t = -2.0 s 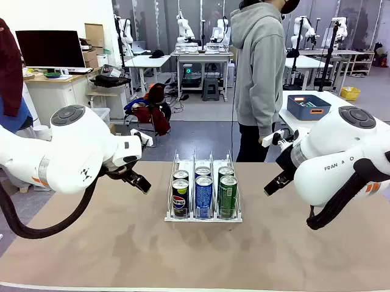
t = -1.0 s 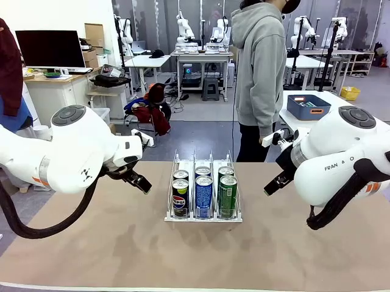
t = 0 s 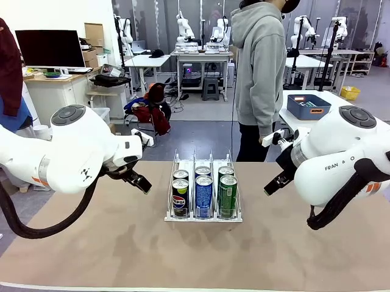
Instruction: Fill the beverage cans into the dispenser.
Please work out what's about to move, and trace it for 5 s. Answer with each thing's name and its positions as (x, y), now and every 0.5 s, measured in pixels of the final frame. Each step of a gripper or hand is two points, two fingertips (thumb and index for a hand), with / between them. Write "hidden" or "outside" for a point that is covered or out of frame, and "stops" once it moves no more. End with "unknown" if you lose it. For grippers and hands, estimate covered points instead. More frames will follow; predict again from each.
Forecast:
robot's left gripper: (148, 193)/(129, 180) (148, 193)/(129, 180) (149, 196)/(132, 182) (137, 180)/(124, 165) (115, 151)/(106, 139) (114, 147)/(105, 135) (106, 135)/(105, 127) (99, 84)/(96, 81) (106, 69)/(94, 65) (106, 68)/(95, 63) (106, 64)/(95, 60)
robot's right gripper: (286, 181)/(267, 193) (286, 181)/(267, 193) (282, 181)/(264, 193) (284, 162)/(267, 175) (306, 139)/(291, 150) (311, 134)/(296, 146) (314, 115)/(300, 124) (327, 76)/(316, 81) (343, 54)/(331, 57) (342, 55)/(330, 59) (341, 52)/(328, 56)

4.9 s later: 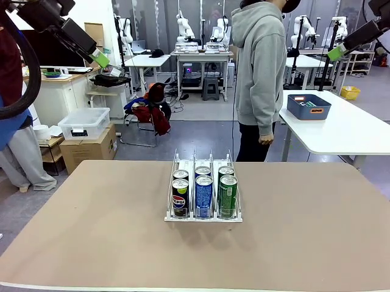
hand on the left: (272, 141)/(269, 144) (272, 141)/(269, 144) (272, 141)/(269, 144) (272, 141)/(269, 144) (272, 141)/(269, 144) (272, 141)/(269, 144) (273, 141)/(270, 144) (273, 141)/(270, 144) (273, 141)/(270, 144) (277, 135)/(274, 138) (287, 120)/(286, 125)
robot's left gripper: (106, 66)/(95, 62) (106, 50)/(94, 46) (105, 39)/(94, 34) (105, 40)/(93, 35) (105, 40)/(94, 35) (105, 40)/(94, 35) (101, 41)/(91, 36) (98, 38)/(89, 34) stops
robot's right gripper: (342, 54)/(329, 58) (342, 37)/(329, 42) (354, 25)/(339, 30) (355, 23)/(341, 29) (366, 6)/(354, 10) stops

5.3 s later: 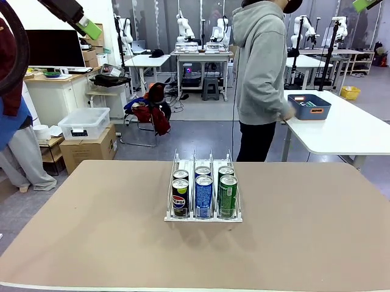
blue plastic bin with orange handles: (309, 107) (310, 97) (311, 85) (309, 76) (303, 76) (284, 85) (257, 93) (216, 98) (211, 101) (206, 105) (213, 104)
hand on the left: (294, 111)/(292, 117) (313, 90)/(318, 98) (317, 79)/(321, 87) (316, 70)/(319, 79) (302, 68)/(305, 78) (268, 74)/(270, 85) (227, 81)/(229, 91) (182, 83)/(181, 96) (176, 86)/(175, 98) (171, 89)/(168, 101) (180, 91)/(175, 102)
hand on the right: outside outside (298, 70)/(303, 71) (295, 64)/(301, 66) (300, 64)/(306, 67) (294, 71)/(301, 74) (280, 79)/(287, 83) (247, 84)/(255, 93) (244, 87)/(252, 96) (241, 89)/(249, 100) (246, 88)/(252, 102)

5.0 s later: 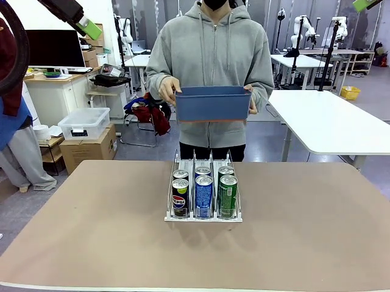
blue beverage can: hidden hidden hidden (203, 79) (168, 69) (138, 75) (133, 80) (137, 81) stops
hand on the left: (180, 91)/(175, 102) (191, 85)/(180, 88) (205, 93)/(199, 97) (200, 76)/(202, 84) (174, 70)/(171, 84) (152, 75)/(140, 91) (148, 79)/(131, 94) (151, 79)/(134, 95) stops
robot's left gripper: (98, 38)/(89, 34) (98, 38)/(89, 34) (98, 38)/(89, 34) (98, 38)/(89, 34) (98, 38)/(89, 34) (98, 38)/(89, 34) (98, 38)/(89, 34) (98, 38)/(89, 34) (98, 39)/(88, 34) (109, 59)/(96, 49) (119, 69)/(106, 58)

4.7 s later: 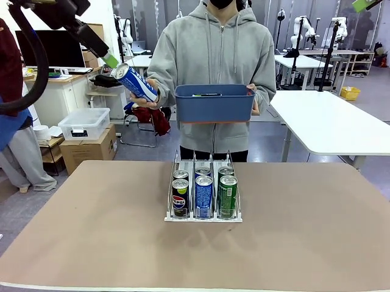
hand on the left: (151, 81)/(133, 97) (149, 82)/(132, 97) (148, 81)/(130, 97) (147, 81)/(129, 96) (146, 79)/(128, 95) (145, 78)/(127, 94) (143, 78)/(126, 93) (143, 79)/(126, 94) (143, 79)/(126, 95) (145, 80)/(128, 96) (154, 79)/(141, 97)
robot's left gripper: (115, 66)/(102, 55) (124, 71)/(111, 61) (128, 72)/(115, 62) (131, 80)/(118, 71) (134, 81)/(121, 73) (134, 81)/(124, 75) (131, 81)/(125, 78) stops

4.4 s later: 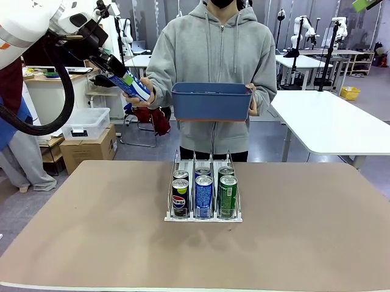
blue plastic bin with orange handles: (212, 102) (210, 100) (208, 98) (206, 97) (211, 97) (215, 96) (219, 96) stops
blue beverage can: (129, 83) (129, 84) (129, 85) (129, 86) (134, 91) (144, 105) (155, 118) (160, 122) (168, 131) (181, 149) (189, 162)
hand on the left: (143, 80)/(126, 96) (152, 79)/(139, 97) (162, 78)/(152, 98) (172, 78)/(165, 100) (177, 79)/(171, 101) (182, 79)/(176, 101) (186, 79)/(181, 100) stops
hand on the right: (246, 86)/(253, 101) (244, 84)/(251, 100) (242, 83)/(249, 100) (240, 81)/(247, 99) (246, 80)/(252, 99) (249, 80)/(255, 98) (252, 80)/(258, 97) stops
robot's left gripper: (131, 83)/(123, 79) (131, 84)/(123, 80) (131, 84)/(123, 80) (131, 84)/(123, 80) (131, 84)/(123, 80) (145, 101)/(134, 99) (159, 115)/(149, 112) (158, 115)/(148, 112) (177, 131)/(164, 127) (193, 155)/(180, 148) (192, 156)/(179, 149)

